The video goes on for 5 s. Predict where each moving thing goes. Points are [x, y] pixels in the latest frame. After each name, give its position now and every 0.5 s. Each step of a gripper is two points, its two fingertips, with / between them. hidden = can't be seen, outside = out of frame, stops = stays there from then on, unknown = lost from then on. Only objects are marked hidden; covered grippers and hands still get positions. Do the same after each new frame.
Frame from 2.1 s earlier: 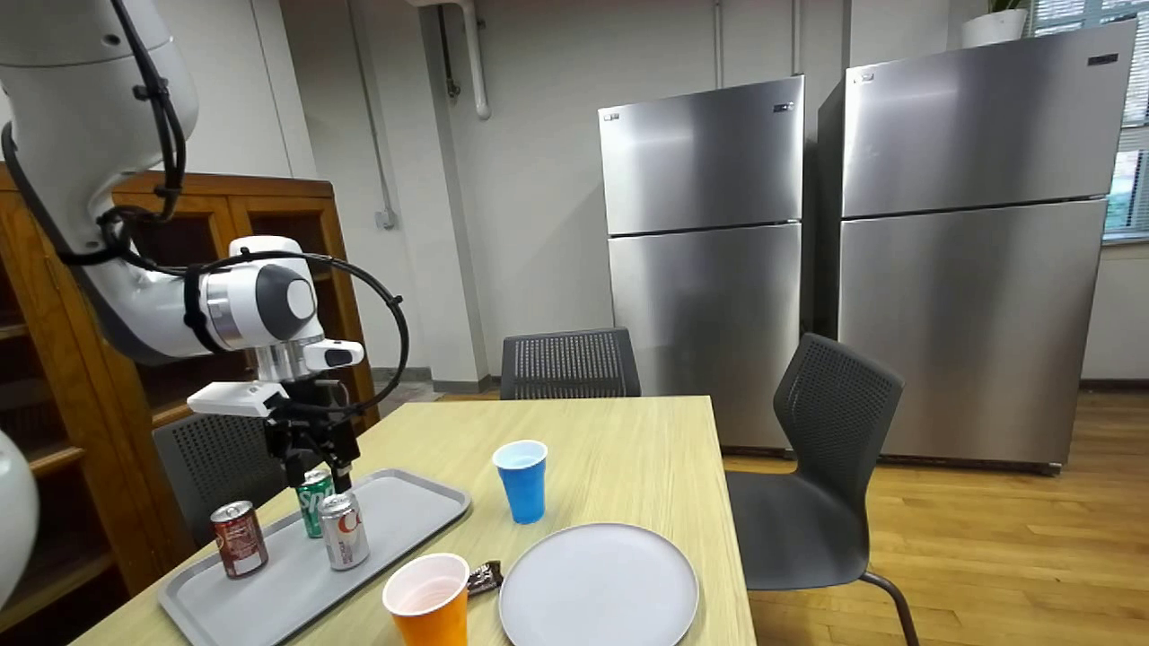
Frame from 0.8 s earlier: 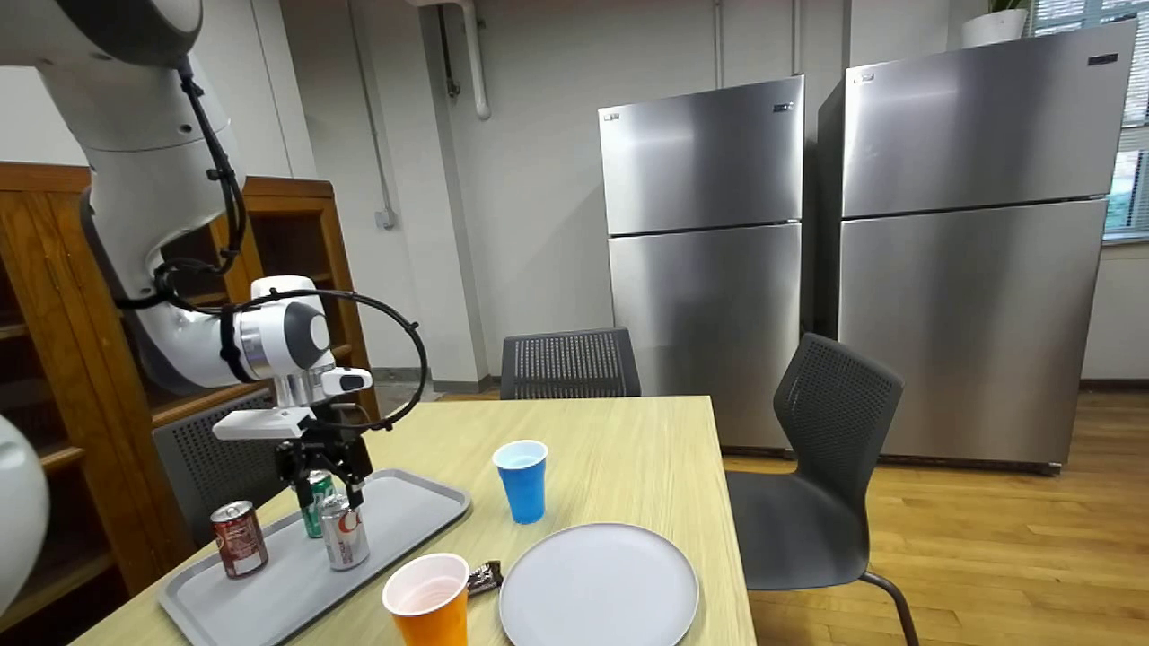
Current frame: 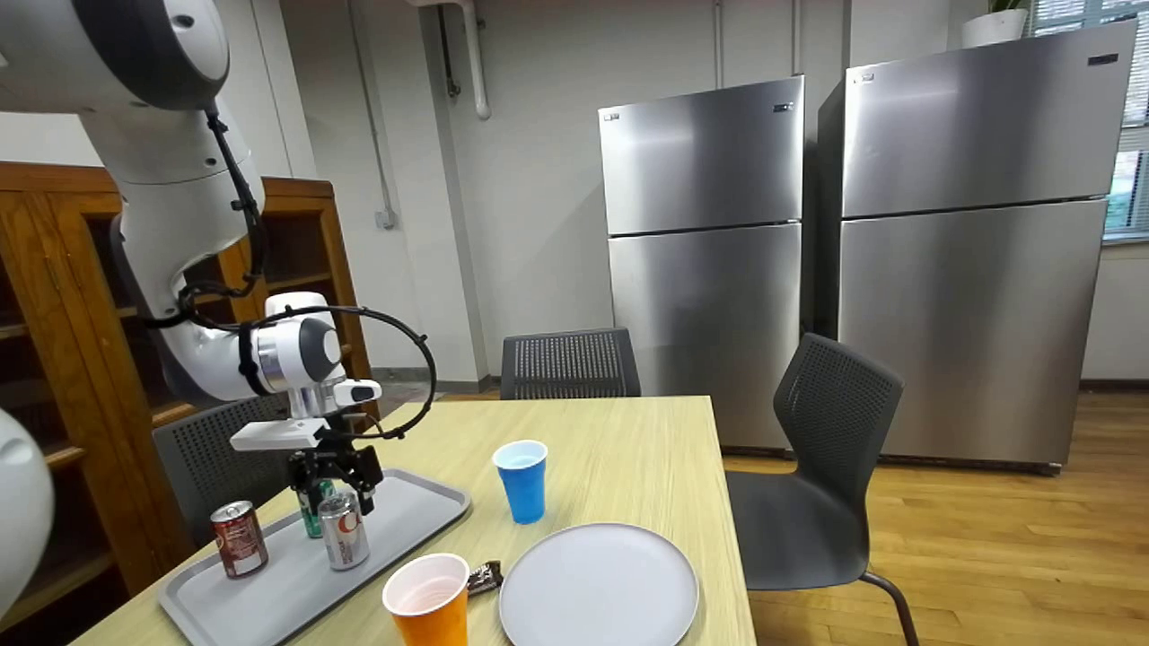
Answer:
silver Diet Coke can: [343, 533] [343, 533] [343, 533] [341, 533] [345, 528] [359, 514] [390, 507] [436, 512] [495, 523] [543, 527] [577, 520]
gripper: [369, 510]/[322, 512] [367, 512]/[320, 515] [365, 512]/[317, 515] [358, 519]/[325, 521] [360, 517]/[328, 519] [375, 502]/[344, 504] [403, 493]/[373, 493] [453, 500]/[422, 498] [518, 516]/[484, 511] [564, 522]/[528, 513] [597, 514]/[563, 504]

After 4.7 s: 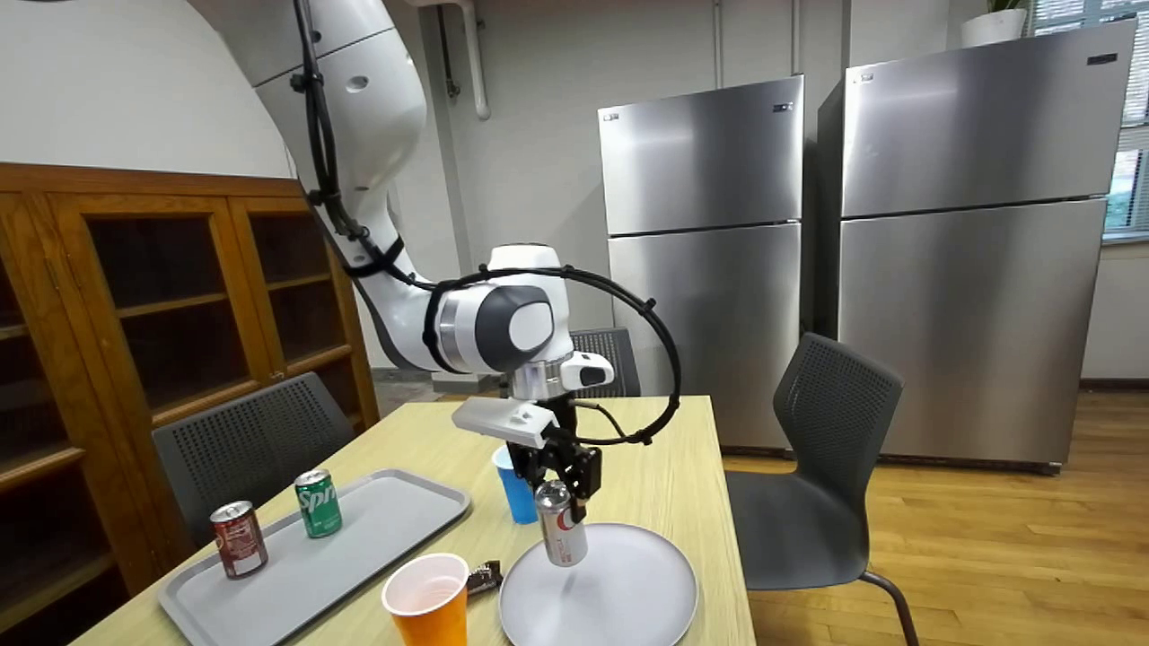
silver Diet Coke can: [560, 524] [592, 517] [601, 520] [608, 523] stops
gripper: [579, 519]/[544, 509] [611, 514]/[578, 503] [628, 518]/[595, 507] [636, 515]/[595, 502] [635, 484]/[587, 471] [587, 460]/[539, 450] [507, 445]/[461, 439] [444, 437]/[397, 434] [395, 433]/[346, 433] [362, 438]/[313, 439] [344, 448]/[294, 450]

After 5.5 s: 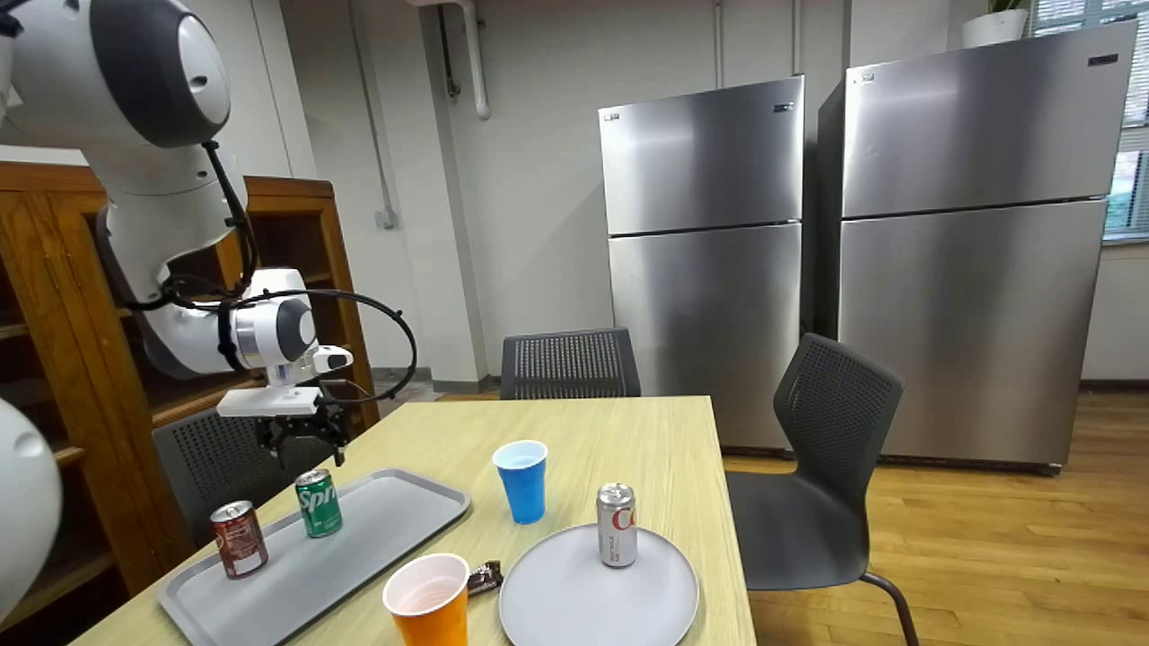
green Sprite can: [318, 504] [318, 504] [318, 504] [318, 504] [316, 503] [318, 497] [332, 480] [357, 469] [389, 474] [426, 486] [466, 501]
gripper: [341, 461]/[290, 466] [339, 475]/[287, 481] [336, 482]/[284, 488] [338, 483]/[286, 490] [336, 487]/[292, 492] [335, 487]/[300, 492] [349, 465]/[316, 471] [374, 454]/[340, 459] [407, 460]/[372, 464] [437, 471]/[401, 473] [480, 488]/[443, 488]

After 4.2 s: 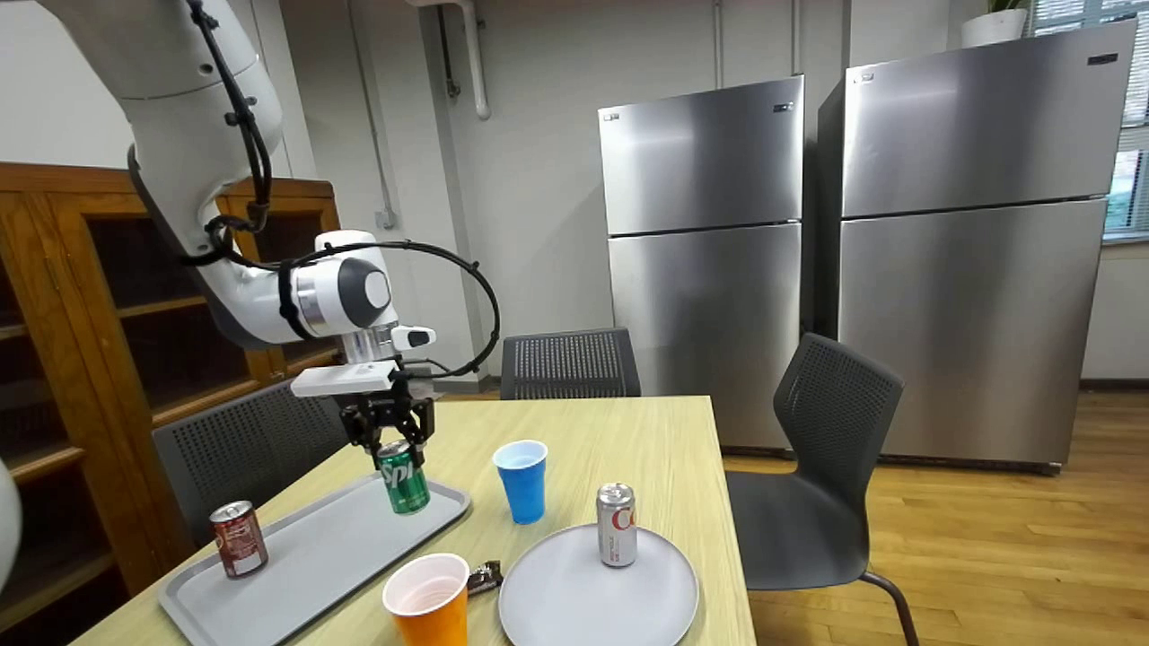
green Sprite can: [402, 477] [442, 492] [482, 507] [521, 522] [552, 539] [575, 559] [592, 572] [610, 577] stops
gripper: [419, 463]/[384, 467] [452, 478]/[416, 480] [500, 493]/[463, 493] [539, 510]/[501, 506] [569, 527]/[531, 520] [595, 551]/[557, 539] [611, 565]/[576, 548] [629, 572]/[595, 553] [642, 567]/[597, 544] [648, 524]/[596, 503] [608, 480]/[558, 467]

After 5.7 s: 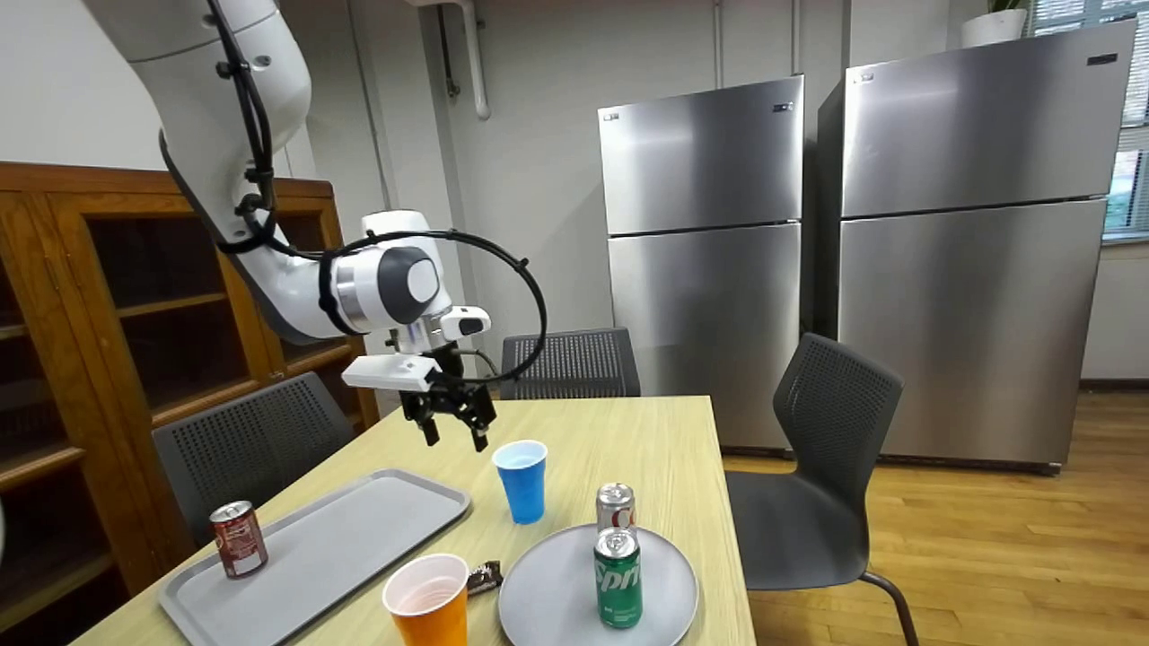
gripper: [483, 447]/[437, 444] [408, 435]/[359, 436] [346, 439]/[293, 443] [295, 448]/[237, 455] [266, 467]/[201, 479] [254, 492]/[186, 507] [255, 508]/[186, 523] [255, 518]/[187, 532] [258, 519]/[191, 533] [259, 521]/[201, 533] [259, 521]/[215, 530]

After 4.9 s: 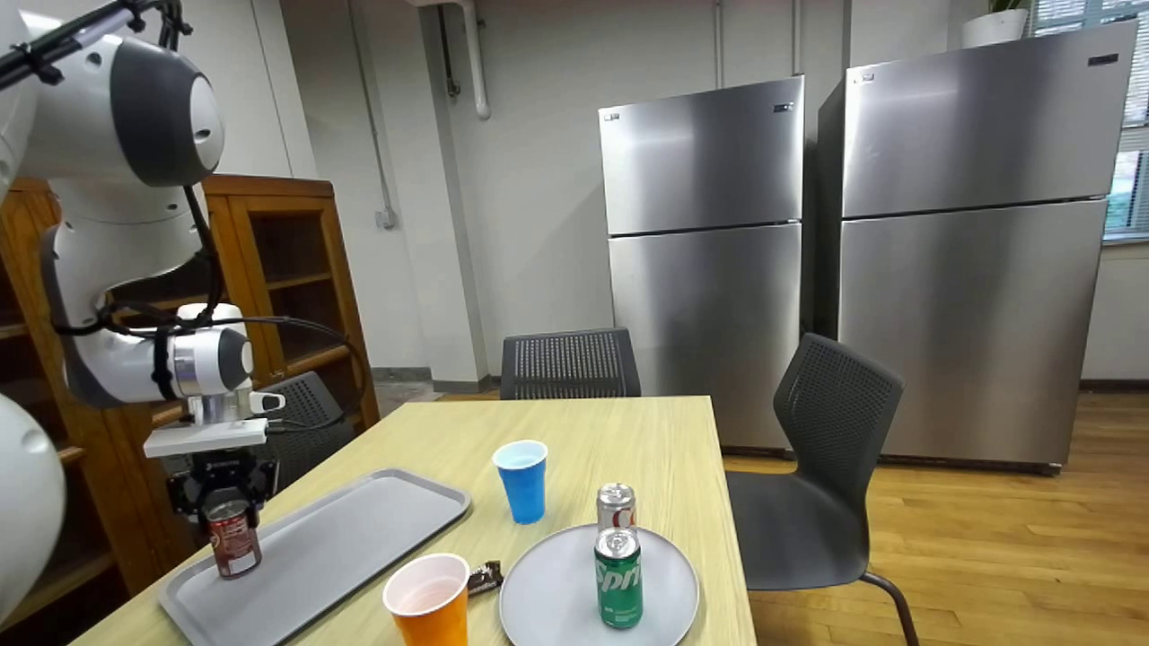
dark red soda can: [233, 540] [263, 509] [300, 483] [352, 478] [404, 483] [440, 496] [475, 510] [508, 522] [533, 531] [539, 543] [542, 551]
gripper: [256, 523]/[212, 532] [276, 499]/[234, 508] [319, 471]/[280, 480] [368, 466]/[330, 473] [419, 473]/[382, 478] [461, 483]/[422, 487] [493, 497]/[454, 499] [526, 512]/[487, 512] [550, 522]/[510, 519] [554, 537]/[514, 533] [561, 543]/[523, 537]

